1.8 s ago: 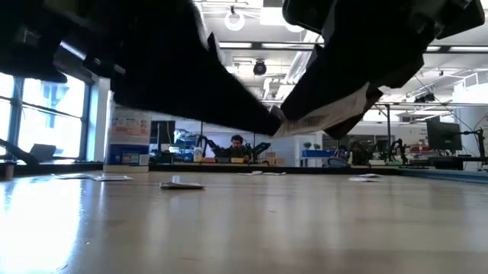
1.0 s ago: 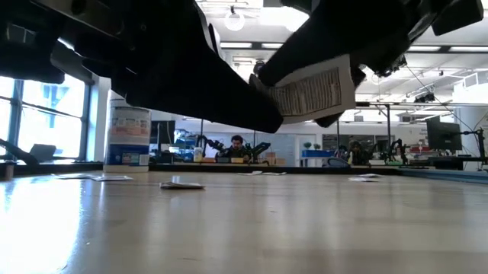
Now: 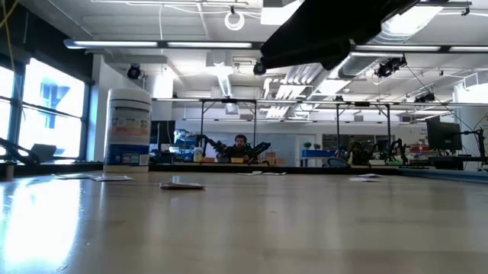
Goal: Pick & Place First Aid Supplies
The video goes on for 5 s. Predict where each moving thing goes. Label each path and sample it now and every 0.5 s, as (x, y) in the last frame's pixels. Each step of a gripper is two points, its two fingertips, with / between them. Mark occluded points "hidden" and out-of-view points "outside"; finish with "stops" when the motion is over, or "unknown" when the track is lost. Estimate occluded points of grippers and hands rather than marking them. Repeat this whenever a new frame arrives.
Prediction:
square white packet: (182, 186) (182, 186) (182, 186) (182, 186) (188, 183) (198, 185) (198, 185) (199, 185) (201, 186) (250, 105) hidden
robot's left gripper: outside outside outside outside outside (104, 72)/(110, 63) (115, 83)/(122, 77) (114, 84)/(120, 79) (115, 83)/(121, 78) (115, 84)/(121, 78) (118, 80)/(125, 74)
robot's right gripper: (262, 53)/(262, 62) (233, 92)/(233, 95) (169, 147)/(174, 143) (169, 192)/(175, 186) (180, 193)/(182, 192) (199, 110)/(200, 110) (178, 122)/(182, 123) (179, 187)/(182, 185) (184, 187)/(184, 187) (228, 79)/(228, 79) outside

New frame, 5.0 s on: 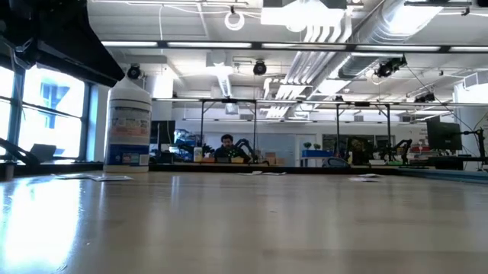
thin white packet with reddish print: (364, 180) (364, 180) (364, 180) (364, 180) (364, 180) (364, 180) (364, 180) (364, 180) (368, 186) (377, 193) (379, 194)
robot's left gripper: (118, 80)/(125, 74) (126, 70)/(134, 62) (125, 72)/(132, 64) (125, 72)/(132, 64) (125, 71)/(133, 64) (121, 77)/(128, 70) (122, 76)/(128, 70) (122, 76)/(129, 69) (122, 76)/(128, 69) (125, 73)/(131, 65) (125, 72)/(132, 65)
robot's right gripper: outside outside outside (482, 54)/(473, 59) (359, 149)/(364, 146) (360, 181)/(365, 180) (356, 178)/(362, 176) (359, 184)/(366, 183) (362, 188)/(369, 189) (381, 167)/(382, 170) (360, 169)/(356, 168)

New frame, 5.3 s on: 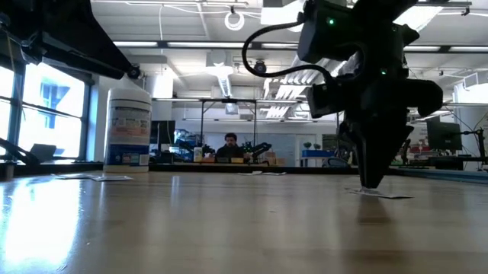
thin white packet with reddish print: (379, 194) (378, 194) (377, 191) (374, 182) (370, 174) (343, 162) (308, 141) (285, 118) (274, 110) (249, 93) (224, 77)
robot's left gripper: (125, 72)/(132, 65) (126, 71)/(132, 64) (126, 71)/(132, 64) (126, 71)/(132, 64) (126, 71)/(132, 64) (138, 56)/(146, 45) (211, 116)/(225, 102) (257, 136)/(273, 119) (271, 126)/(286, 109) (276, 120)/(281, 114) (255, 129)/(255, 129)
robot's right gripper: (369, 189)/(365, 189) (360, 188)/(356, 188) (363, 201)/(359, 200) (366, 203)/(366, 203) (350, 168)/(350, 168) (341, 162)/(341, 162) (286, 119)/(286, 119) (278, 100)/(278, 100) (271, 91)/(271, 91) (263, 79)/(263, 79) (266, 39)/(268, 45)

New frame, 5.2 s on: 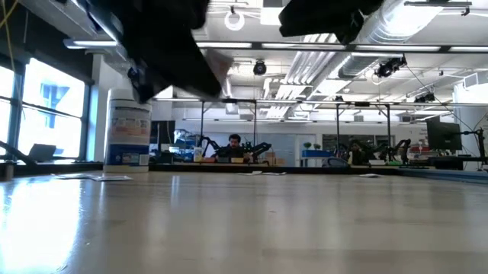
white packet with dark label: (75, 177) (75, 177) (75, 177) (75, 177) (75, 177) (75, 177) (75, 177) (75, 177) (90, 161) (114, 135) (139, 109)
robot's left gripper: (221, 97)/(221, 96) outside outside outside outside (81, 122)/(87, 122) (58, 157)/(69, 160) (55, 177)/(68, 177) (66, 177)/(76, 176) (79, 175)/(79, 175) (122, 123)/(122, 123)
robot's right gripper: (279, 20)/(280, 31) (292, 49)/(291, 57) (279, 51)/(280, 61) (272, 55)/(273, 64) (269, 55)/(271, 64) (274, 49)/(276, 60) (277, 49)/(278, 60) (279, 57)/(280, 67) (280, 59)/(281, 69) (280, 59)/(281, 69) (275, 61)/(277, 71)

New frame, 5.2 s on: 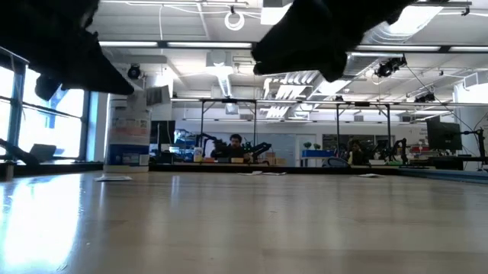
white packet with dark label: (149, 98) (158, 101) (167, 103) (174, 106) (175, 111) (318, 72) hidden hidden hidden hidden hidden
robot's left gripper: (134, 91)/(134, 91) (139, 98)/(139, 98) (153, 95)/(153, 95) (157, 92)/(157, 92) (154, 82)/(158, 73) (147, 89)/(151, 73) stops
robot's right gripper: (252, 58)/(257, 69) (182, 74)/(195, 102) (161, 81)/(174, 104) (166, 99)/(170, 103) (169, 106)/(170, 107) (291, 69)/(291, 70) outside outside outside outside outside

